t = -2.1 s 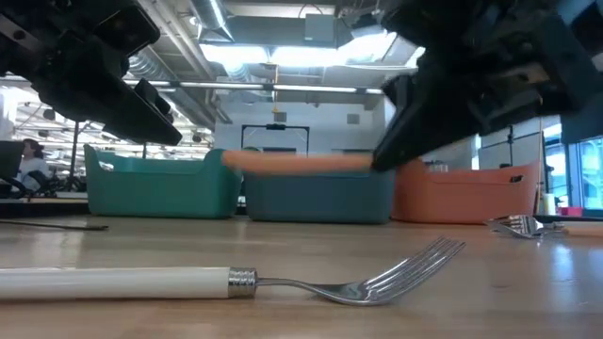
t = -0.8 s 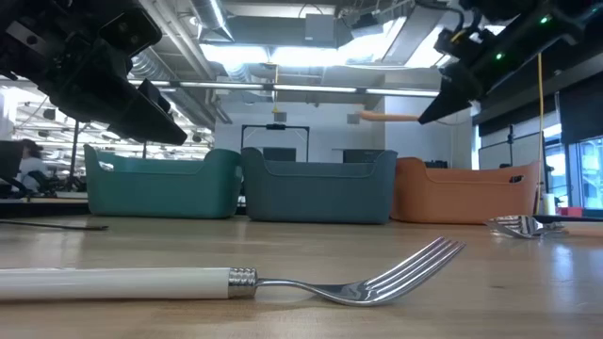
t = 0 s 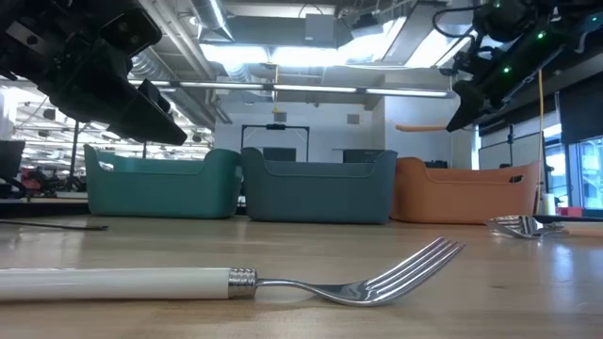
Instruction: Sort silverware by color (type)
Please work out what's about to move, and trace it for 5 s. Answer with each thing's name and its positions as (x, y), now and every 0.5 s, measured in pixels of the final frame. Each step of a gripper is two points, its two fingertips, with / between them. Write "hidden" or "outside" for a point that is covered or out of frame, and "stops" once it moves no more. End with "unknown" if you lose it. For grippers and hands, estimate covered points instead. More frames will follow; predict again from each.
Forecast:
pink-handled utensil: (435, 128) (456, 149) hidden hidden hidden hidden hidden hidden hidden hidden hidden
black fork: (40, 225) (40, 225) (40, 225) (40, 225) (40, 225) (40, 225) (40, 225) (40, 225) (40, 225) (43, 225) (53, 210)
robot's left gripper: (183, 136)/(173, 129) (185, 136)/(176, 129) (185, 136)/(176, 129) (186, 136)/(177, 130) (192, 138)/(184, 132) (194, 139)/(187, 133) (149, 139)/(140, 137) (33, 182)/(21, 184) outside outside outside
robot's right gripper: (449, 130)/(449, 130) (461, 151)/(462, 151) (450, 181)/(451, 181) (448, 198)/(449, 198) (441, 170)/(448, 168) (446, 118)/(451, 121) (429, 87)/(428, 92) (421, 103)/(420, 104) (420, 103)/(419, 104) (420, 102)/(419, 103) (419, 112)/(418, 112)

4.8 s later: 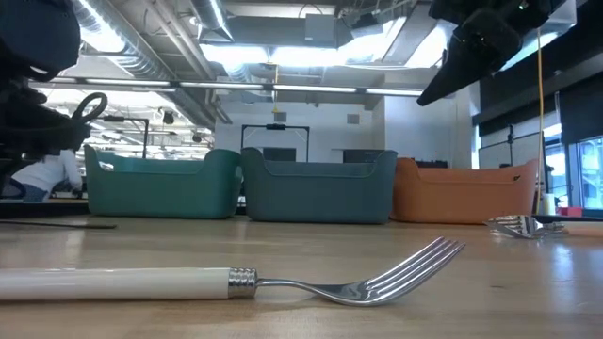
black fork: (47, 225) (62, 188) (185, 98) (229, 57) (258, 65) (290, 58) (321, 52) (338, 136) (343, 156) hidden hidden
robot's left gripper: outside (78, 185)/(77, 185) (184, 107)/(183, 107) (236, 51)/(236, 51) (253, 62)/(253, 62) (247, 70)/(244, 69) (192, 96)/(186, 92) (194, 98)/(188, 95) (197, 95)/(192, 92) stops
robot's right gripper: (420, 104)/(419, 105) (399, 108)/(399, 110) (334, 104)/(334, 106) (268, 18)/(270, 27) outside (258, 8)/(258, 9) (310, 39)/(310, 39) (326, 121)/(326, 120) (333, 144)/(333, 143) (324, 147)/(330, 147) (317, 110)/(326, 111)

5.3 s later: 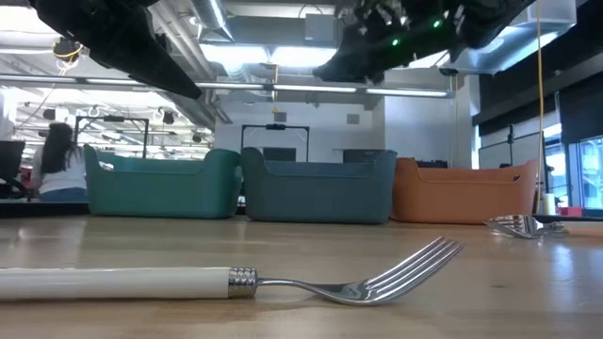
white-handled fork: (224, 282) (224, 282) (224, 282) (224, 282) (236, 284) (259, 281) (272, 276) (269, 277) (267, 273) (196, 199) (180, 138)
robot's left gripper: (198, 94)/(194, 90) (202, 97)/(196, 92) (211, 125)/(194, 112) (214, 184)/(181, 171) (175, 281)/(126, 286) (169, 298)/(160, 301) (174, 279)/(165, 282) (181, 291)/(141, 308) (182, 285)/(171, 291) (160, 185)/(149, 188) (145, 142)/(137, 142)
robot's right gripper: (313, 72)/(320, 76) (358, 61)/(348, 72) (376, 65)/(364, 74) (367, 84)/(358, 96) (353, 74)/(347, 93) (350, 68)/(345, 88) (350, 69)/(345, 89) (350, 69)/(345, 89) (350, 69)/(345, 89) (345, 53)/(341, 76) (337, 63)/(338, 79)

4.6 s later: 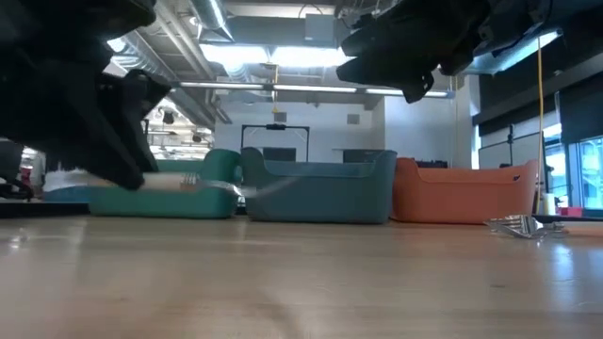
white-handled fork: (179, 182) (181, 127) (170, 94) (155, 102) (143, 116) (147, 143) hidden hidden hidden hidden hidden
robot's left gripper: (156, 174)/(145, 176) (151, 132)/(142, 132) (163, 94)/(161, 93) (147, 98)/(146, 98) (141, 113)/(142, 115) (144, 141)/(144, 142) (150, 165)/(150, 167) (151, 157)/(152, 160) (188, 79)/(186, 75) (196, 79)/(189, 72) (191, 79)/(184, 71)
robot's right gripper: (345, 52)/(340, 75) (333, 69)/(336, 83) (315, 93)/(321, 104) (317, 141)/(318, 149) (301, 139)/(301, 146) (300, 141)/(301, 149) (300, 142)/(302, 149) (300, 142)/(302, 149) (329, 133)/(332, 137) (435, 142)/(437, 145) (504, 191)/(508, 187)

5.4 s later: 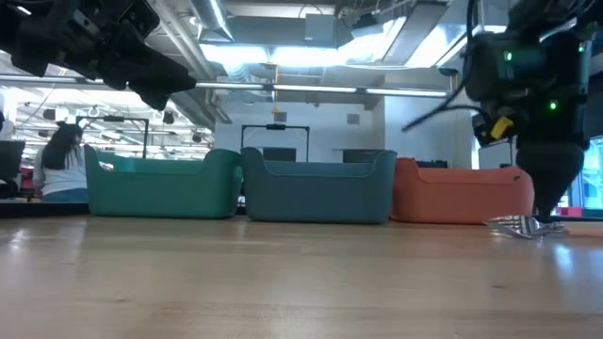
white-handled fork: (552, 227) (542, 218) (532, 209) (505, 194) (399, 143) (302, 107) (257, 107) (236, 107) (226, 99) (220, 91) (214, 92)
robot's left gripper: (192, 82)/(185, 74) (193, 80)/(186, 71) (196, 80)/(190, 72) (195, 82)/(189, 75) (197, 87)/(185, 76) (210, 76)/(197, 62) (225, 71)/(211, 55) (224, 55)/(206, 37) (222, 49)/(208, 34) (218, 38)/(215, 36) (214, 38)/(214, 38)
robot's right gripper: (543, 214)/(545, 206) (550, 235)/(548, 224) (538, 232)/(538, 231) (477, 188)/(477, 188) (373, 121)/(373, 121) (284, 80)/(284, 80) (237, 86)/(237, 86) (228, 78)/(228, 78) (218, 72)/(218, 72) (215, 61)/(215, 61) (216, 55)/(219, 57)

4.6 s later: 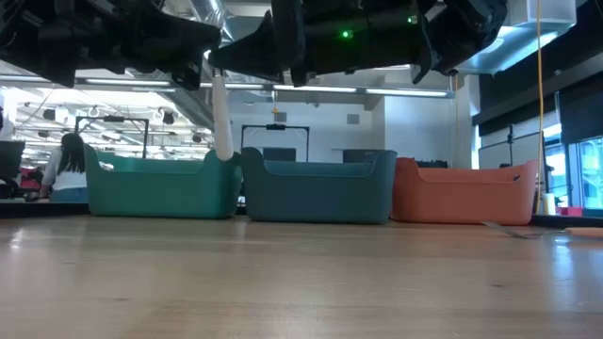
white-handled fork: (219, 89) (213, 92) (200, 96) (179, 107) (179, 160) hidden hidden hidden hidden hidden hidden
robot's left gripper: (216, 37)/(216, 36) (211, 38)/(211, 38) (211, 63)/(211, 63) (194, 91)/(194, 91) (187, 157)/(187, 158) (178, 185)/(178, 185) (176, 183)/(176, 185) (207, 109)/(207, 108) (185, 67)/(174, 58) (176, 62)/(162, 53) (181, 68)/(168, 59)
robot's right gripper: (214, 58)/(214, 58) (225, 35)/(230, 40) outside outside outside/(279, 3) outside/(280, 6) outside/(280, 6) (280, 9)/(283, 17) (354, 66)/(354, 71) (485, 150)/(483, 147) (556, 206)/(553, 202)

